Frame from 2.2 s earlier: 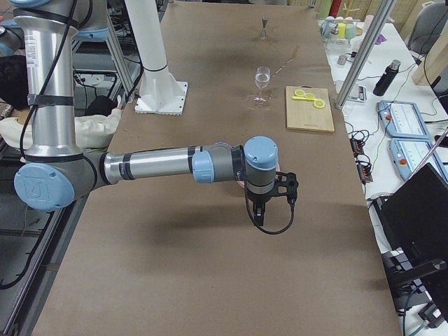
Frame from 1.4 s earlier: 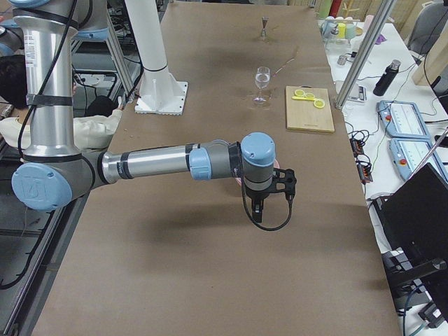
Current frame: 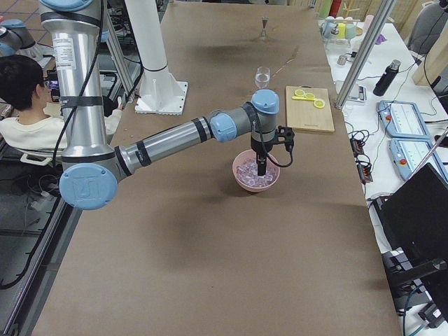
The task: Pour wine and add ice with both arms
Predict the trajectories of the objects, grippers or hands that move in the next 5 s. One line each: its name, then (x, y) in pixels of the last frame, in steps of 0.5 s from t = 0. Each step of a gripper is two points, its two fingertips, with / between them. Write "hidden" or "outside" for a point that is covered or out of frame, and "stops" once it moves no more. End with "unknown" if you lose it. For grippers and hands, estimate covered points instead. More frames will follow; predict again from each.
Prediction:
robot's left gripper: outside/(266, 3) (266, 9)/(265, 15) (265, 16)/(264, 23) (264, 18)/(263, 26) (264, 21)/(262, 29) (264, 24)/(262, 31) (264, 26)/(262, 34) stops
robot's right gripper: (260, 157)/(261, 175) (266, 155)/(267, 172) (263, 159)/(264, 176) (261, 159)/(262, 176) (260, 164)/(260, 180) (259, 164)/(259, 179) (258, 163)/(259, 176) (258, 164)/(258, 175) (256, 165)/(257, 175) (255, 166)/(256, 176) (255, 168)/(255, 177)

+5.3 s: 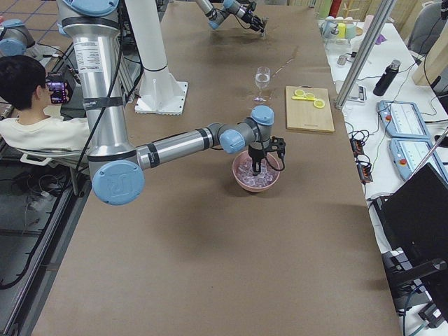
clear ice cube: (256, 174) (257, 170) (258, 159) (260, 134) (262, 114) (264, 97) (267, 81) (268, 77) (268, 72) (268, 69) (266, 68)
robot's left gripper: (263, 28)/(262, 32) (263, 27)/(262, 31) (264, 27)/(263, 30) (264, 27)/(263, 30) (264, 27)/(264, 30) (264, 28)/(264, 30) (268, 25)/(267, 27) (275, 17)/(275, 19) (279, 11)/(279, 13) (285, 6)/(284, 9) (289, 17)/(289, 20)
robot's right gripper: (255, 170)/(255, 176) (255, 170)/(256, 174) (256, 160)/(257, 164) (258, 135)/(259, 138) (260, 109)/(259, 113) (263, 93)/(262, 96) (268, 79)/(267, 82) (269, 69)/(268, 72) stops

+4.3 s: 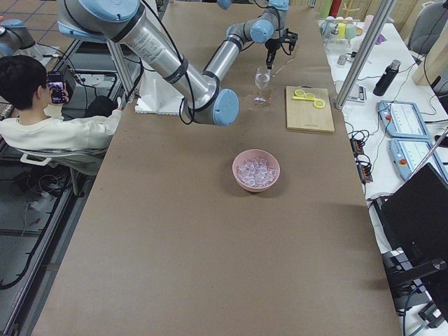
steel jigger: hidden hidden hidden (285, 23) (283, 26) (280, 29) (277, 32) (274, 35) (271, 39) (269, 42) (267, 45)
clear ice cube: (269, 69) (267, 68) (265, 68) (264, 69) (263, 71) (263, 75) (262, 79) stops
robot's left gripper: (282, 6)/(281, 9) (289, 13)/(288, 16) (288, 23)/(288, 26) (286, 28)/(285, 31) (284, 31)/(283, 34) (283, 31)/(283, 35) (282, 32)/(282, 36) (278, 38)/(277, 41) (269, 46)/(269, 49) (265, 47)/(265, 51) (266, 48)/(265, 52)
robot's right gripper: (270, 67)/(269, 70) (268, 67)/(268, 70) (266, 66)/(265, 69) (265, 67)/(264, 70) (265, 66)/(263, 71) (271, 65)/(269, 72) (283, 80)/(283, 89) (289, 98)/(291, 111) (277, 125)/(280, 140) (263, 148)/(266, 167) (254, 166)/(258, 186)

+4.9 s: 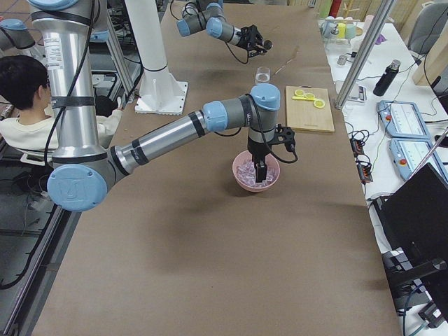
steel jigger: (267, 45) (266, 46) (266, 47) (266, 49) (265, 51) (265, 52) (265, 53) (266, 50) (270, 41) (275, 32) (285, 23)
robot's left gripper: (266, 48)/(265, 52) (266, 48)/(265, 52) (266, 48)/(265, 52) (263, 48)/(263, 53) (263, 49)/(262, 53) (264, 50)/(263, 54) (264, 50)/(263, 54) (265, 49)/(264, 53) (265, 46)/(265, 51) (274, 36)/(274, 39) (284, 26)/(284, 29)
robot's right gripper: (255, 162)/(259, 182) (256, 190)/(260, 212) (254, 204)/(257, 227) (253, 203)/(256, 227) (253, 201)/(255, 225) (254, 199)/(257, 223) stops

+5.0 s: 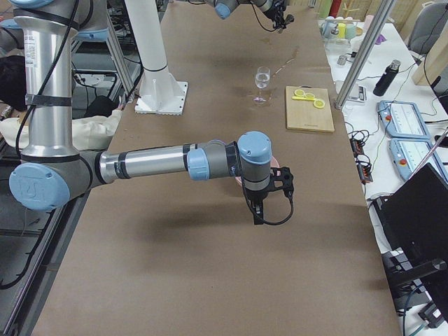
steel jigger: (286, 22) (283, 21) (281, 20) (278, 21) (276, 23) (274, 23) (272, 22) (269, 22) stops
robot's left gripper: (284, 25)/(284, 28) (282, 21)/(282, 24) (278, 23)/(278, 25) (274, 27)/(274, 29) (274, 27)/(274, 29) (274, 24)/(273, 26) (271, 24)/(271, 26) (268, 23)/(268, 25) stops
robot's right gripper: (255, 198)/(258, 221) (256, 198)/(259, 221) (256, 197)/(259, 221) (257, 197)/(260, 221) (258, 196)/(261, 219) (259, 194)/(262, 218) (260, 193)/(264, 217) stops

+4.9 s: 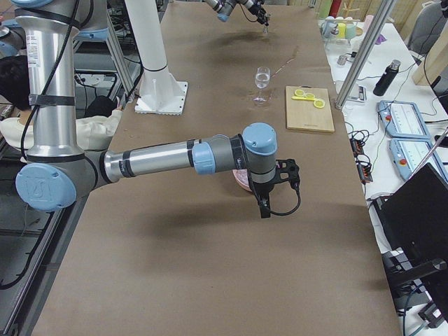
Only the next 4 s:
robot's left gripper: (267, 21)/(266, 26) (256, 18)/(255, 24) (248, 8)/(246, 13) outside outside outside stops

